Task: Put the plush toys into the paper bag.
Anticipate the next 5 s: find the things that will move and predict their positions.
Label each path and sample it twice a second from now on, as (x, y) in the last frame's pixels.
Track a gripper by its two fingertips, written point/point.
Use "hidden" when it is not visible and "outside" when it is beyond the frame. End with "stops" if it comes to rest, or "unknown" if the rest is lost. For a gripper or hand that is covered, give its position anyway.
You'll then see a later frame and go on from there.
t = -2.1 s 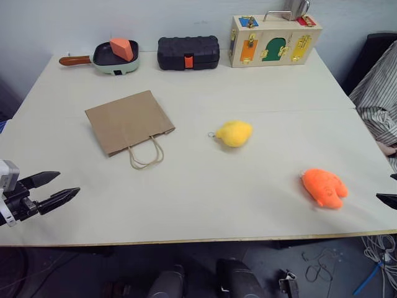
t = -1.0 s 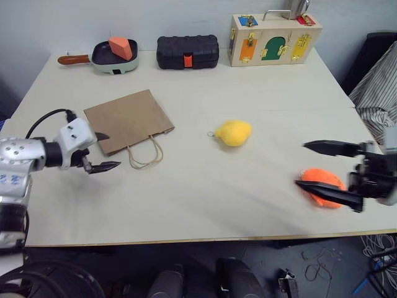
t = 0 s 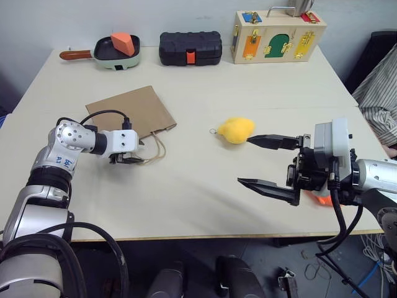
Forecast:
brown paper bag: (131, 119) (130, 120) (159, 153) (171, 158) (173, 165) (170, 156) (168, 153) (167, 156) (164, 156) (159, 159) (158, 155)
yellow lemon plush toy: (236, 130) (236, 130) (233, 130) (231, 129) (228, 129) (228, 129) (228, 129) (227, 129) (225, 129) (221, 129) (218, 129)
orange plush toy: (326, 186) (326, 186) hidden (320, 182) (316, 180) (315, 180) (315, 180) (315, 180) (313, 179) (311, 178) (307, 176)
left gripper: (145, 144)/(144, 161) (150, 158)/(150, 160) (186, 156)/(186, 160) (203, 150)/(203, 153) (203, 147)/(203, 150) (184, 102)/(184, 105) (188, 97)/(188, 101) (196, 121)/(196, 125) (195, 124)/(194, 127) (194, 116)/(194, 119) (194, 94)/(194, 97)
right gripper: (246, 140)/(238, 179) (246, 147)/(238, 184) (253, 149)/(239, 181) (202, 163)/(202, 165) (187, 174)/(187, 178) (187, 174)/(187, 178) (185, 170)/(185, 173) (179, 156)/(179, 159) (171, 149)/(171, 152) (158, 160)/(158, 163) (165, 173)/(165, 176)

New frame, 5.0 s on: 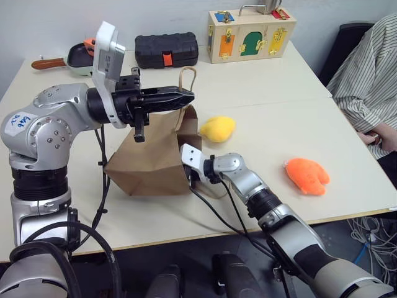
brown paper bag: (158, 155) (159, 152) (160, 155) (161, 156) (161, 156) (161, 156) (161, 161) (161, 157) (176, 153) (175, 155) (173, 155)
yellow lemon plush toy: (218, 129) (219, 129) (220, 129) (223, 128) (232, 121) (208, 142) (173, 161) (176, 162) (182, 159) stops
orange plush toy: (307, 176) (308, 177) (310, 177) (311, 178) (311, 178) (310, 178) (311, 178) (310, 177) (322, 184) (320, 177) (272, 156)
left gripper: (194, 94)/(194, 97) (194, 99)/(194, 102) (193, 115)/(192, 118) (192, 124)/(192, 128) (191, 126)/(191, 129) (192, 125)/(192, 128) (195, 122)/(195, 125) (195, 125)/(195, 128) (196, 125)/(195, 129) (197, 125)/(196, 128) (197, 122)/(196, 125)
right gripper: (165, 173)/(165, 176) (182, 155)/(181, 165) (204, 133)/(200, 151) (218, 121)/(214, 139) (230, 121)/(231, 127) (208, 144)/(209, 147) (168, 160)/(169, 164) (173, 149)/(172, 180) (302, 143)/(286, 173) (319, 168)/(307, 180) (268, 153)/(264, 160)

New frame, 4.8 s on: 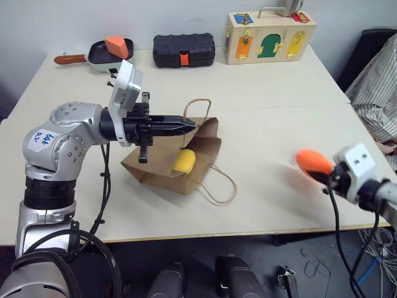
brown paper bag: (174, 156) (171, 155) (168, 157) (164, 159) (167, 160) (167, 159) (171, 158) (203, 139) (202, 135) stops
yellow lemon plush toy: (180, 162) (181, 161) (178, 163) (175, 165) (177, 165) (177, 164) (180, 161) (209, 145) (209, 142) (206, 140) (205, 137)
orange plush toy: (317, 166) (205, 141) (195, 144) (185, 147) (183, 148) (183, 148) (186, 145) (208, 127) (205, 125) (204, 124) (206, 122)
left gripper: (196, 124)/(195, 127) (198, 118)/(198, 121) (197, 117)/(197, 120) (196, 116)/(195, 120) (196, 117)/(196, 120) (198, 119)/(198, 122) (197, 118)/(197, 121) (197, 93)/(197, 96) (179, 84)/(185, 96) (167, 88)/(179, 106) (178, 106)/(194, 125)
right gripper: (312, 165)/(306, 171) (202, 134)/(201, 144) (201, 133)/(198, 152) (199, 131)/(194, 161) (226, 157)/(216, 176) (231, 177)/(229, 179) (232, 162)/(231, 164) (248, 118)/(247, 120) (263, 89)/(256, 97) (259, 109)/(254, 118) (232, 130)/(229, 136)

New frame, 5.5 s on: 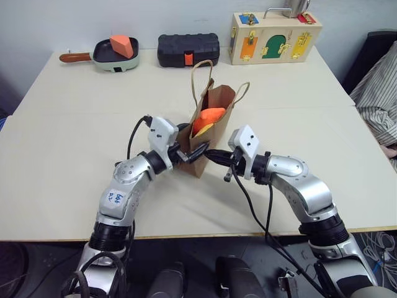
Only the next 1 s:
brown paper bag: (205, 131) (213, 136) (240, 157)
orange plush toy: (208, 119) hidden (256, 158)
left gripper: (189, 124)/(209, 143) (197, 130)/(201, 134) (219, 150)/(220, 152)
right gripper: (204, 152)/(204, 155) (277, 163)/(272, 180) (319, 170)/(304, 206)

